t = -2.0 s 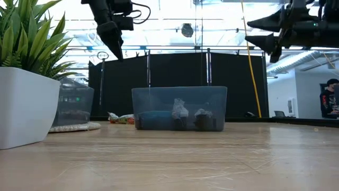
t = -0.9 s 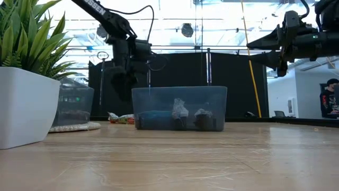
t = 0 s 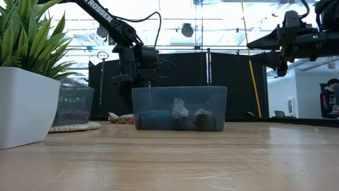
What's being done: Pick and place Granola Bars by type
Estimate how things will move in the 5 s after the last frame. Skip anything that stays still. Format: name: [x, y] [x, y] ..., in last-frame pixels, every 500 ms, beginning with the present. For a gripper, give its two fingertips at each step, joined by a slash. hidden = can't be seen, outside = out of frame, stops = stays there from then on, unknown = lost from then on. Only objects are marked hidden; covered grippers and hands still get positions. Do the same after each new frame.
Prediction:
green and orange granola bar: [124, 119] [120, 119] [118, 119] [120, 109] [118, 75] [95, 38] [79, 42] [65, 57] [57, 78] [59, 103] [60, 113]
robot's left gripper: [136, 112]/[130, 112] [130, 122]/[124, 122] [126, 125]/[122, 125] [126, 117]/[125, 117] [127, 83]/[127, 83] [110, 43]/[110, 43] [85, 39]/[85, 38] [72, 58]/[72, 58] [67, 87]/[67, 86] [63, 109]/[63, 109] [59, 118]/[60, 116]

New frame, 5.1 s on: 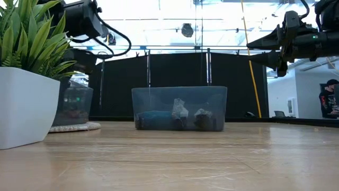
robot's left gripper: [61, 117]/[62, 115] [82, 89]/[88, 80] [103, 62]/[115, 54] [128, 59]/[145, 52] [134, 89]/[155, 86] [139, 110]/[157, 107] [137, 118]/[154, 117] [138, 120]/[152, 119] [144, 120]/[149, 120] [150, 119]/[151, 119] [144, 68]/[144, 68]

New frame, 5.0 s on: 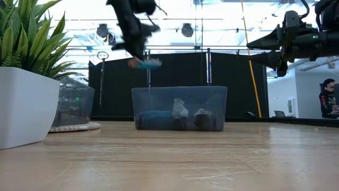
blue granola bar: [145, 64] [102, 28] [72, 47] hidden hidden hidden hidden hidden hidden hidden hidden
robot's left gripper: [144, 68]/[144, 68] [99, 32]/[99, 32] [68, 48]/[68, 48] [47, 71]/[47, 71] [31, 83]/[31, 83] [18, 101]/[18, 101] [15, 110]/[12, 109] [31, 102]/[17, 95] [46, 65]/[19, 32] [77, 28]/outside [98, 23]/[104, 7]

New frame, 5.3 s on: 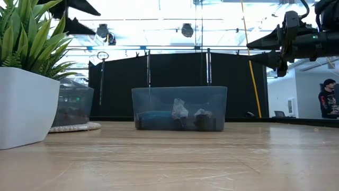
robot's left gripper: [97, 31]/[103, 13] [96, 53]/[99, 35] [92, 68]/[92, 51] [90, 74]/[89, 58] [91, 66]/[90, 54] [92, 73]/[91, 63] stops

